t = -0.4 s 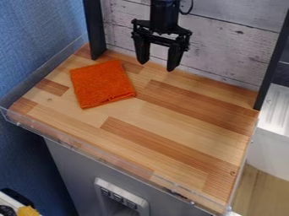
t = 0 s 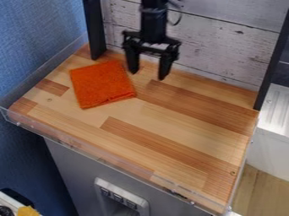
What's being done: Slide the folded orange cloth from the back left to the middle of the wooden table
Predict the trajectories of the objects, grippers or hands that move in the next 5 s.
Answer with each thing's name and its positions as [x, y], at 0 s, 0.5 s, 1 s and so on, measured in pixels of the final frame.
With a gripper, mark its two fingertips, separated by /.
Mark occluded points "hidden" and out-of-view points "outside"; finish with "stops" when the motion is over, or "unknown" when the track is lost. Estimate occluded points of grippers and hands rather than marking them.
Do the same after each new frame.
folded orange cloth: [102, 83] [102, 83] [102, 83] [102, 83] [102, 83] [102, 83] [102, 83] [109, 90] [117, 97] [127, 106] [140, 117]
black robot gripper: [134, 74]/[161, 80] [120, 78]/[146, 81] [107, 82]/[131, 83] [106, 82]/[118, 81] [107, 83]/[112, 83] [107, 82]/[112, 82] [107, 82]/[112, 82] [116, 92]/[121, 93] [125, 103]/[130, 103] [136, 114]/[142, 115] [149, 126]/[155, 127]

